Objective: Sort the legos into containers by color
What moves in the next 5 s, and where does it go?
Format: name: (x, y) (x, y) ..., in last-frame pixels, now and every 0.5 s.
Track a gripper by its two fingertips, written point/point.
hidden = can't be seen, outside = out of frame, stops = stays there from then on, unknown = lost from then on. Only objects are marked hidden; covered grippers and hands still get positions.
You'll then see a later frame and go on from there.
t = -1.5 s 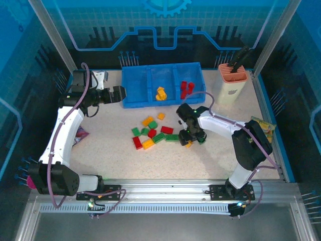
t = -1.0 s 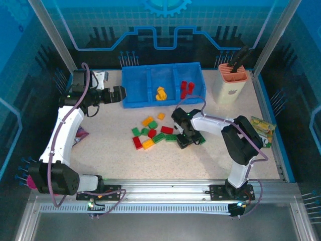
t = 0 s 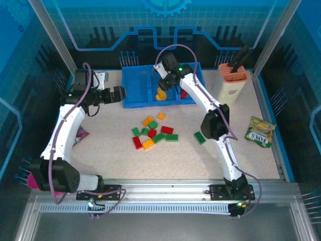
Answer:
small green lego brick: (136, 132) (136, 132) (136, 132) (136, 132) (136, 132) (136, 131) hidden hidden (143, 93) stops
robot's left gripper: (107, 96)/(123, 94) (107, 98)/(124, 95) (112, 111)/(129, 108) (122, 131)/(136, 126) (128, 134)/(139, 131) (130, 133)/(135, 131) (135, 109)/(140, 108) (135, 92)/(139, 91) (135, 92)/(142, 90) (133, 87)/(142, 85) (112, 74)/(124, 70)
robot's right gripper: (162, 87)/(167, 83) (163, 84)/(167, 81) (158, 90)/(164, 86) (156, 87)/(162, 82) (161, 95)/(168, 90) (165, 96)/(171, 92) (172, 106)/(180, 102) (175, 128)/(183, 122) (158, 141)/(165, 135) (139, 147)/(147, 141) (132, 148)/(140, 142)

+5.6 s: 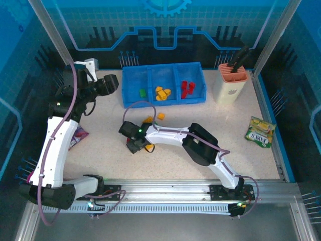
long red lego brick: (132, 142) (130, 139) (130, 138) (139, 142) (152, 136) (177, 108) (191, 92) stops
long yellow lego brick: (148, 146) (148, 146) (148, 146) (151, 148) (155, 153) stops
robot's left gripper: (101, 82)/(115, 79) (99, 88)/(114, 86) (96, 88)/(112, 87) (97, 90)/(112, 88) (88, 94)/(108, 91) (96, 101)/(115, 97) (128, 126)/(143, 127) (144, 130)/(156, 132) (150, 129)/(160, 131) (155, 132)/(165, 136) (156, 134)/(164, 139)
robot's right gripper: (134, 148)/(141, 143) (129, 145)/(139, 141) (125, 138)/(136, 134) (130, 136)/(135, 134) (146, 128)/(150, 124) (186, 97)/(191, 95) (187, 83)/(191, 82) (184, 83)/(189, 81) (183, 84)/(190, 81) (184, 86)/(191, 83) (185, 87)/(192, 84)

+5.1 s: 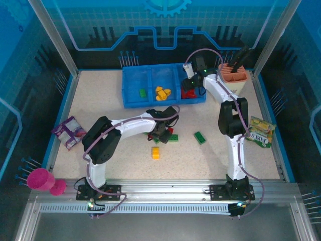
long yellow lego brick: (155, 153) (155, 153) (155, 153) (155, 153) (155, 153) (155, 153) (156, 153) (157, 153) (160, 131) (163, 93) (164, 86)
long green lego brick: (159, 138) (160, 139) (154, 125) (149, 111) (143, 101) (138, 90) (134, 92) stops
robot's left gripper: (156, 134)/(164, 139) (158, 136)/(163, 139) (159, 137)/(163, 140) (148, 111)/(152, 112) (136, 86)/(140, 86) (132, 86)/(136, 86) (132, 86)/(140, 86) (131, 75)/(140, 75) (114, 92)/(125, 91) (125, 118)/(137, 120) (138, 121)/(149, 126)
robot's right gripper: (185, 87)/(192, 84) (186, 87)/(193, 84) (186, 88)/(194, 84) (193, 102)/(202, 99) (171, 130)/(180, 125) (154, 149)/(164, 147) (151, 153)/(161, 152) (154, 155)/(159, 153) (168, 123)/(172, 121) (163, 87)/(167, 85) (162, 90)/(167, 87)

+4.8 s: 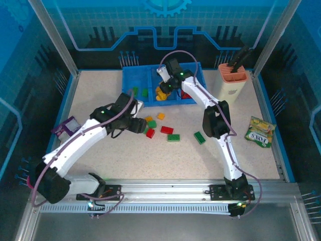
small green lego brick: (152, 124) (152, 124) (152, 124) (152, 124) (153, 124) hidden hidden hidden hidden (139, 81) (139, 81)
robot's left gripper: (132, 121)/(143, 126) (148, 115)/(157, 121) (147, 120)/(157, 122) (147, 125)/(158, 125) (147, 126)/(157, 125) (146, 126)/(153, 125) (137, 96)/(144, 95) (135, 83)/(142, 81) (135, 86)/(141, 83) (130, 80)/(140, 77) (160, 103)/(172, 100)
robot's right gripper: (163, 89)/(166, 87) (161, 90)/(168, 85) (166, 82)/(174, 76) (173, 84)/(183, 79) (175, 80)/(185, 75) (180, 88)/(191, 83) (193, 111)/(206, 107) (193, 116)/(206, 113) (187, 112)/(199, 108) (181, 112)/(193, 107) (205, 96)/(221, 92)

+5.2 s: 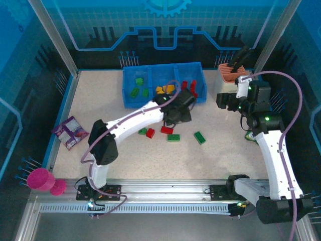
long green lego brick: (174, 138) (174, 138) (174, 138) (174, 138) (174, 138) (174, 138) (174, 138) (166, 135) stops
robot's left gripper: (173, 120)/(185, 118) (192, 132)/(204, 129) (198, 135)/(209, 131) (193, 138)/(204, 135) (189, 142)/(199, 140) (189, 140)/(197, 139) (188, 140)/(193, 141) (165, 110)/(170, 109) (141, 93)/(145, 91) (138, 92)/(142, 90) (134, 95)/(141, 91)
robot's right gripper: (220, 95)/(237, 95) (220, 100)/(238, 100) (218, 102)/(237, 101) (218, 102)/(237, 102) (218, 102)/(237, 102) (217, 103)/(235, 103) (214, 102)/(231, 102) (210, 103)/(226, 103) (198, 103)/(214, 102) (194, 105)/(209, 104) (187, 106)/(200, 103)

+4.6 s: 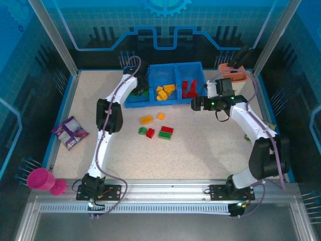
robot's left gripper: (137, 92)/(142, 90) (132, 94)/(140, 91) (129, 101)/(139, 99) (134, 127)/(144, 126) (136, 131)/(146, 130) (137, 132)/(146, 130) (137, 133)/(146, 130) (138, 133)/(144, 131) (134, 124)/(141, 123) (133, 90)/(139, 88) (133, 85)/(140, 82)
robot's right gripper: (193, 104)/(208, 103) (185, 106)/(199, 103) (184, 106)/(198, 102) (186, 109)/(200, 105) (186, 111)/(201, 107) (186, 113)/(200, 108) (185, 112)/(199, 107) (183, 112)/(197, 107) (182, 113)/(196, 107) (181, 112)/(195, 107) (173, 116)/(187, 109)

